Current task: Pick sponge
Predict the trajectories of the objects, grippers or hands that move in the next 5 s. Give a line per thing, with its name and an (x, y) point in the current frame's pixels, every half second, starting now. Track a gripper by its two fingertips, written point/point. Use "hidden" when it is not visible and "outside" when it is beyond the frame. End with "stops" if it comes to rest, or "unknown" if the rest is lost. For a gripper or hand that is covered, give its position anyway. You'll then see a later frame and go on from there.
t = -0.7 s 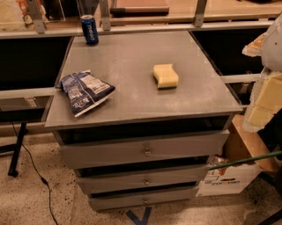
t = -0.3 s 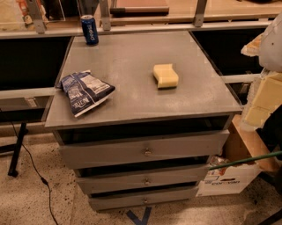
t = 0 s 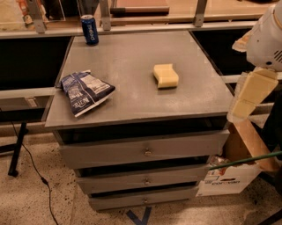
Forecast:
robot gripper: (234, 120)/(233, 47) (207, 101)/(211, 38) (198, 95)/(206, 36) (194, 94)/(206, 38) (185, 91)/(203, 42) (176, 91)/(192, 50) (167, 92)/(181, 59) (160, 93)/(173, 65) (157, 95)/(170, 66) (158, 95)/(169, 70) (159, 90)/(167, 76)

